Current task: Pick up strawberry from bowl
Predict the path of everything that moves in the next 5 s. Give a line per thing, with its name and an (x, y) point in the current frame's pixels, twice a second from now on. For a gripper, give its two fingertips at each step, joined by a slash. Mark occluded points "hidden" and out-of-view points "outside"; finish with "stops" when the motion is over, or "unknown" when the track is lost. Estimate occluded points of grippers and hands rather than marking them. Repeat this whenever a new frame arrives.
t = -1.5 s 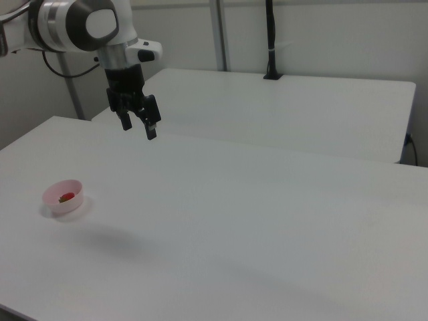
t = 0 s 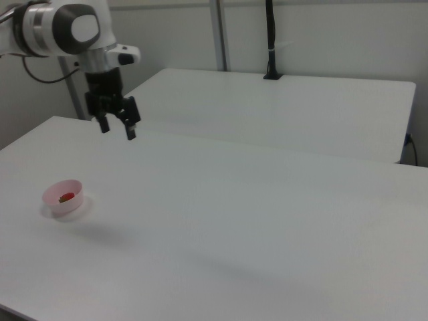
red strawberry: (67, 199) (67, 199) (67, 199) (67, 199) (67, 199) (67, 199) (66, 195) (65, 186) (86, 182) (129, 184) (156, 198)
gripper: (132, 139)/(108, 133) (93, 153)/(67, 150) (79, 175)/(54, 174) (79, 189)/(58, 191) (74, 192)/(53, 195) (76, 198)/(58, 201) (75, 202)/(61, 205) (74, 195)/(61, 198) (75, 177)/(62, 180) (133, 185)/(120, 185) (165, 205)/(153, 204)

